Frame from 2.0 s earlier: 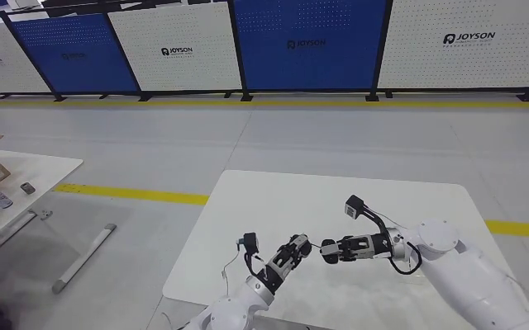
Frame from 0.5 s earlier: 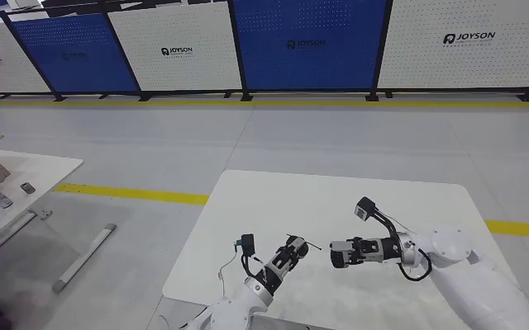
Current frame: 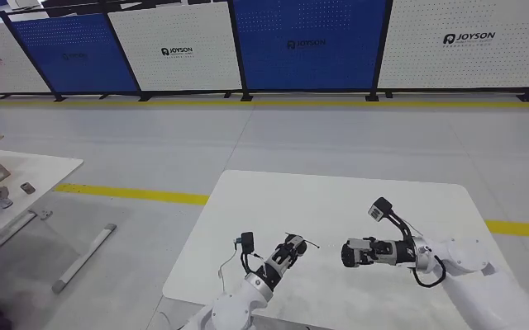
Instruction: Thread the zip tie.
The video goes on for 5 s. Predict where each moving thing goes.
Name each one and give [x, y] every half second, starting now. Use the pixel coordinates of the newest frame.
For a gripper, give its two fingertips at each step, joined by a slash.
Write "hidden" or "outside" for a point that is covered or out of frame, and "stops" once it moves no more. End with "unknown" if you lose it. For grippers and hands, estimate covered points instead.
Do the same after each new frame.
black zip tie: [303, 240] [299, 233] [291, 217] stops
robot's left gripper: [302, 235]/[302, 234] [298, 228]/[298, 228] [288, 213]/[287, 213] [289, 212]/[289, 212] [291, 217]/[291, 216] [291, 216]/[291, 216] [291, 209]/[291, 208] [287, 211]/[287, 211] [291, 226]/[292, 225] [290, 218]/[290, 217] [283, 206]/[283, 206]

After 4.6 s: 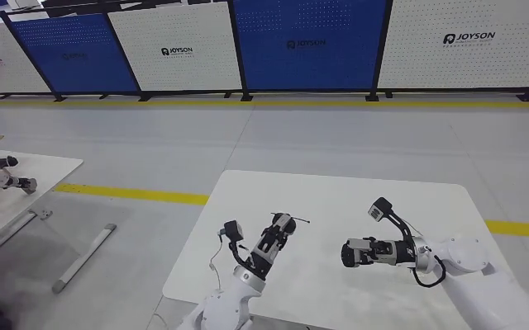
black zip tie: [290, 217] [294, 220] [297, 224] [299, 230] [301, 237] [303, 241] stops
robot's left gripper: [289, 212]/[289, 212] [283, 206]/[283, 206] [298, 223]/[298, 223] [306, 236]/[306, 236] stops
robot's right gripper: [348, 242]/[340, 256] [348, 242]/[340, 256] [348, 242]/[340, 256] [348, 242]/[340, 256] [348, 242]/[340, 256] [348, 242]/[340, 256] [348, 242]/[340, 256] [356, 247]/[364, 254] [360, 245]/[372, 252] [364, 243]/[391, 248] [367, 247]/[399, 252]

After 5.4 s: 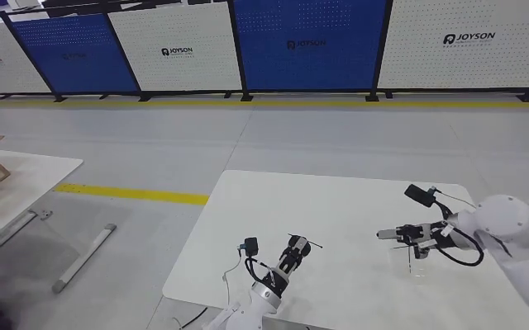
robot's right gripper: [377, 234]/[413, 250] [386, 237]/[426, 255] [390, 242]/[438, 251] [387, 242]/[433, 253] [386, 242]/[434, 252] [391, 247]/[430, 254] [402, 253]/[425, 258] [401, 254]/[422, 259] [403, 256]/[417, 260] stops

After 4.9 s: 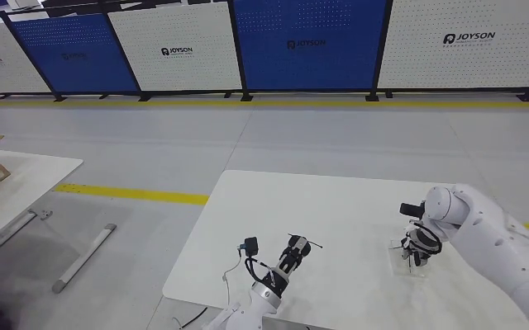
black zip tie: [409, 256] [409, 255] [410, 255] [410, 255] [411, 257] [408, 250] [407, 247] [409, 230] [408, 226] [393, 225] [381, 224]
robot's right gripper: [400, 257]/[415, 261] [405, 258]/[412, 260] [407, 258]/[407, 258] [408, 259]/[408, 259] [410, 259]/[410, 259] [407, 253]/[407, 253] [406, 251]/[406, 251] [406, 230]/[406, 230] [407, 229]/[407, 229] [394, 221]/[394, 221] [385, 226]/[386, 226]

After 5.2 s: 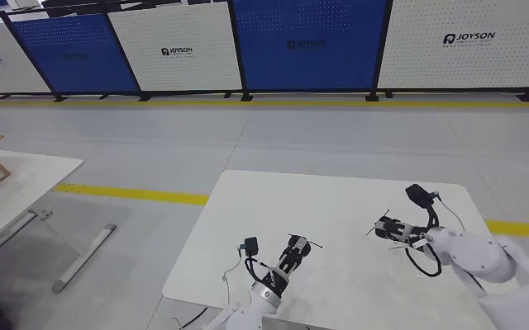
black zip tie: [305, 240] [305, 240] [305, 240] [305, 240] [314, 243] [316, 245] stops
black zip tie: [378, 223] [358, 225] [358, 224] [358, 220] [358, 220] [358, 220] [358, 219] [361, 227] [367, 227] [370, 233] [371, 242]
robot's left gripper: [306, 236]/[306, 236] [306, 236]/[306, 236] [306, 236]/[306, 236] [306, 236]/[306, 236] [318, 242]/[319, 242] stops
robot's right gripper: [374, 224]/[375, 224] [354, 226]/[355, 226] [354, 224]/[354, 224] [354, 221]/[354, 221] [354, 221]/[354, 221] [354, 221]/[354, 221] [354, 221]/[354, 221] [358, 228]/[358, 228] [359, 228]/[359, 228] [367, 241]/[367, 241] [367, 241]/[367, 241]

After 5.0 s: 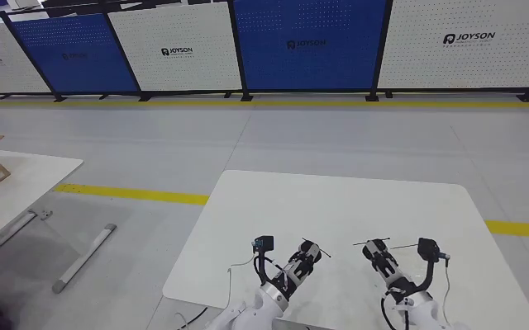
black zip tie: [371, 242] [362, 244] [356, 245] [356, 247] [359, 249] [355, 248] [353, 250] [351, 255] stops
robot's right gripper: [367, 241]/[367, 241] [351, 246]/[351, 247] [351, 243]/[351, 243] [354, 244]/[354, 244] [356, 247]/[356, 247] [351, 245]/[351, 245] [347, 247]/[347, 247] [347, 256]/[347, 256] stops

